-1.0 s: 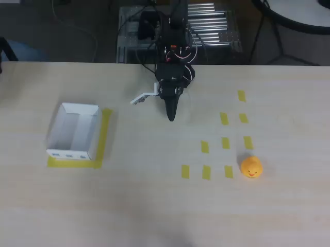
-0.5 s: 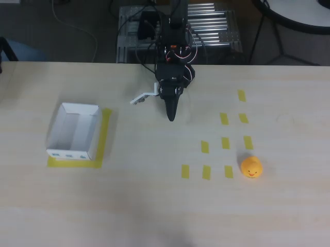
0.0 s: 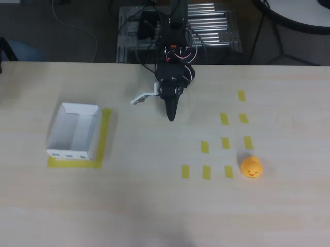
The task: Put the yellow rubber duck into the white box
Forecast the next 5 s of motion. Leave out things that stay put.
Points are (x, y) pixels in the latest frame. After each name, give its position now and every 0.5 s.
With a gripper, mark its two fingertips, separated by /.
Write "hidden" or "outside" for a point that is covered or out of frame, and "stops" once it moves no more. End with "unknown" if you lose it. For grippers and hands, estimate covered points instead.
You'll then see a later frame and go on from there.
yellow rubber duck: (252, 167) (252, 167) (252, 167) (252, 167) (252, 167) (252, 167) (252, 167) (251, 167) (235, 158) (164, 116) (94, 74)
gripper: (173, 122)/(173, 122) (173, 122)/(173, 122) (173, 122)/(173, 122) (173, 122)/(173, 122) (183, 114)/(195, 127) (211, 123)/(248, 146) (231, 149)/(269, 175) (239, 156)/(272, 178) (243, 165)/(254, 172) (229, 164)/(232, 168) (97, 64)/(94, 61)

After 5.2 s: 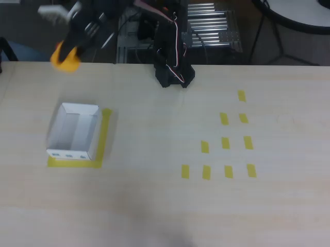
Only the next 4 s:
yellow rubber duck: (65, 58) (55, 98) (64, 121) (64, 129) (64, 136) stops
gripper: (66, 70)/(62, 68) (54, 111)/(50, 111) (67, 124)/(63, 125) (67, 131)/(60, 134) (66, 132)/(55, 138) (98, 65)/(98, 64) (171, 116)/(171, 116) stops

